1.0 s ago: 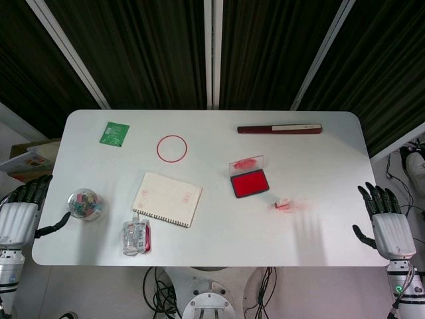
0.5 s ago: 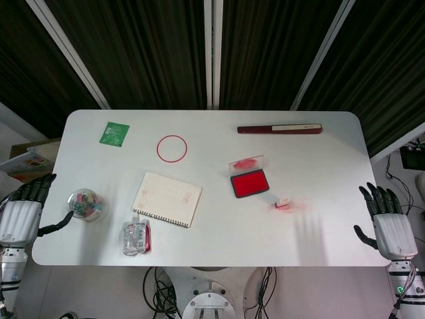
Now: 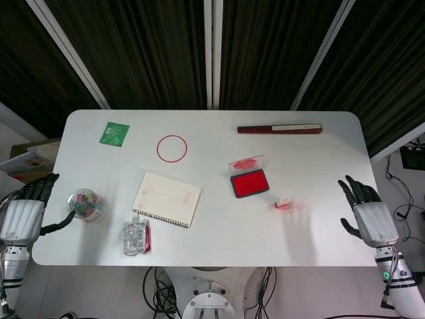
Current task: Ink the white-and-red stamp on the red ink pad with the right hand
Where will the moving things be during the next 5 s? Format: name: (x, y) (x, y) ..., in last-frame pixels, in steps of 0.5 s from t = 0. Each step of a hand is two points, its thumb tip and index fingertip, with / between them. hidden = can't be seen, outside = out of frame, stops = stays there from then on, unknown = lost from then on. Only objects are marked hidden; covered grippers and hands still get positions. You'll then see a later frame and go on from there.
white-and-red stamp: (283, 203) (283, 203) (283, 203) (283, 203) (283, 203) (283, 203) (282, 202) (282, 201) (277, 191) (259, 181) (256, 181)
left robot hand: (74, 211)/(59, 174) (74, 212)/(58, 177) (73, 213)/(57, 177) (72, 213)/(56, 177) (71, 213)/(56, 177) (72, 213)/(56, 177) (71, 213)/(56, 178) (70, 213)/(55, 178) (69, 213)/(54, 178) (68, 212)/(51, 177) (66, 212)/(49, 177)
right robot hand: (341, 219)/(339, 181) (308, 213)/(295, 180) (292, 211)/(281, 184) (284, 209)/(276, 190) (282, 207)/(277, 196) (282, 206)/(279, 198) (282, 205)/(280, 198) (281, 204)/(279, 198) (277, 194)/(275, 187) (257, 185)/(255, 178) (254, 185)/(252, 178)

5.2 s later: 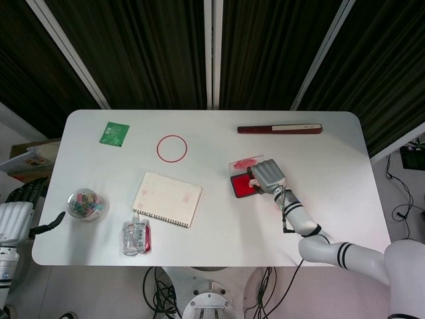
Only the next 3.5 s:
white-and-red stamp: (256, 182) (256, 181) (259, 182) (279, 193) (285, 201) stops
right robot hand: (254, 185)/(252, 179) (254, 185)/(252, 178) (257, 185)/(256, 179) (278, 196)/(276, 190) (284, 205)/(282, 198) (284, 205)/(282, 199) (285, 206)/(278, 192) (286, 207)/(273, 184)

